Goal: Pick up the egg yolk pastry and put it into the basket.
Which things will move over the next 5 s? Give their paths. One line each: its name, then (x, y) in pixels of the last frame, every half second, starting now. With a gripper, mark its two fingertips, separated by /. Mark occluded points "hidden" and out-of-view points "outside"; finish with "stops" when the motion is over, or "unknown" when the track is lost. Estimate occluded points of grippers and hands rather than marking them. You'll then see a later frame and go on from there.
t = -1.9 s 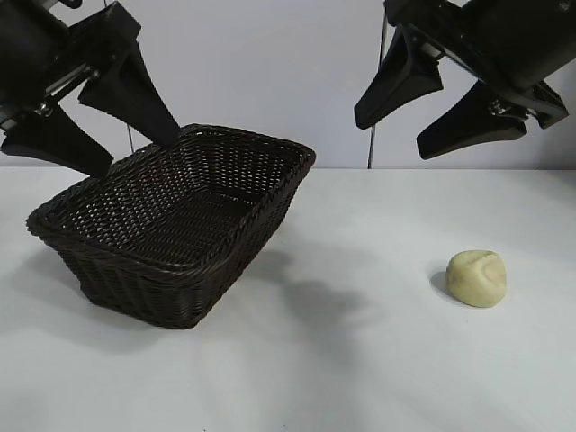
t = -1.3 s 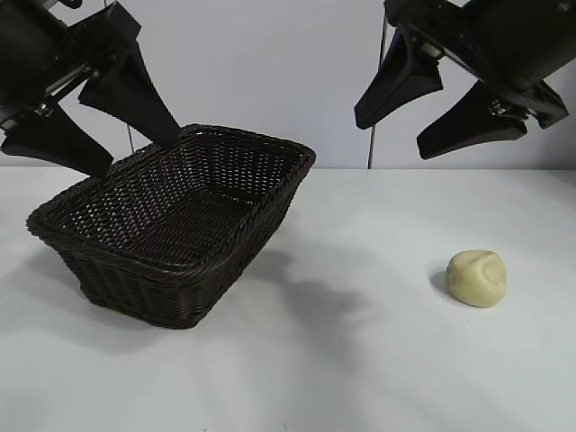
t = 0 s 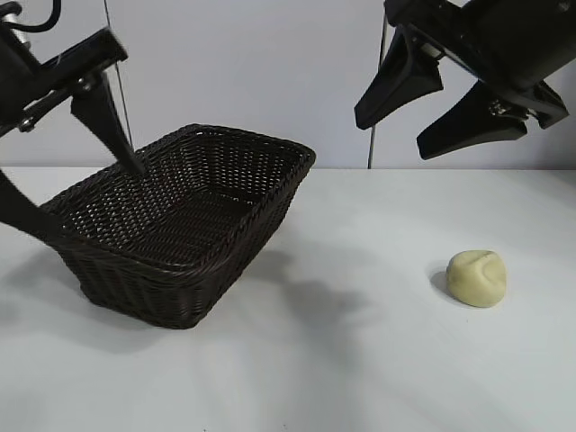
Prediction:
dark brown wicker basket: (175, 225) (175, 225) (175, 225) (177, 225) (195, 225) (198, 226) (220, 229) (248, 232) (261, 256) stops
robot's left gripper: (72, 230)/(132, 193) (78, 242)/(137, 199) (59, 241)/(116, 200) (92, 304)/(143, 267) (113, 300)/(132, 286) (115, 286)/(123, 279) (110, 254)/(120, 248) (124, 208)/(133, 204) (144, 238)/(152, 237) (148, 244)/(156, 243) (150, 242)/(158, 241)
robot's right gripper: (366, 131)/(408, 152) (367, 131)/(408, 152) (367, 131)/(408, 152) (368, 132)/(409, 153) (370, 135)/(412, 155) (371, 136)/(413, 155) (372, 137)/(414, 156) (372, 138)/(414, 157) (372, 142)/(413, 161) stops

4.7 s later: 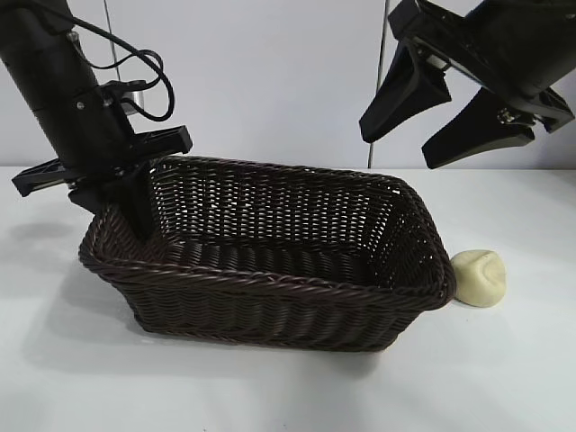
robot's left gripper: (149, 243)/(157, 241) (147, 243)/(162, 240) (98, 223)/(142, 220) (33, 167)/(79, 173) outside outside outside stops
robot's right gripper: (371, 143)/(413, 162) (371, 144)/(413, 162) (372, 144)/(414, 163) (372, 144)/(414, 163) (372, 144)/(414, 163) (371, 147)/(413, 166) (371, 147)/(413, 166) (371, 147)/(413, 166) (371, 148)/(413, 168) (421, 160)/(466, 183) (521, 168)/(568, 192)

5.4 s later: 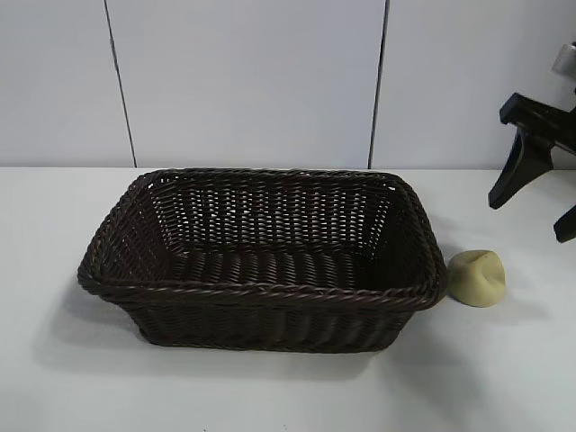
pale yellow egg yolk pastry: (476, 278) (476, 278) (477, 279) (480, 280) (481, 273) (486, 177) (326, 144) (292, 204) (257, 264) stops
robot's right gripper: (506, 212)/(551, 235) (484, 265)/(526, 289) (486, 263)/(519, 282) (501, 271)/(504, 272) (499, 258)/(501, 259) (482, 156)/(484, 157) (316, 113)/(317, 114) (252, 211)/(254, 211) (243, 223)/(264, 230) (241, 182)/(283, 196) (373, 157)/(419, 159)

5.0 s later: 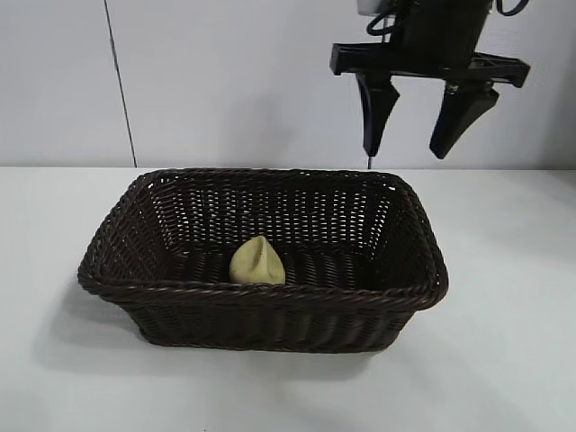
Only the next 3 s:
robot's right gripper: (373, 157)/(419, 159) (535, 144)/outside outside outside outside stops

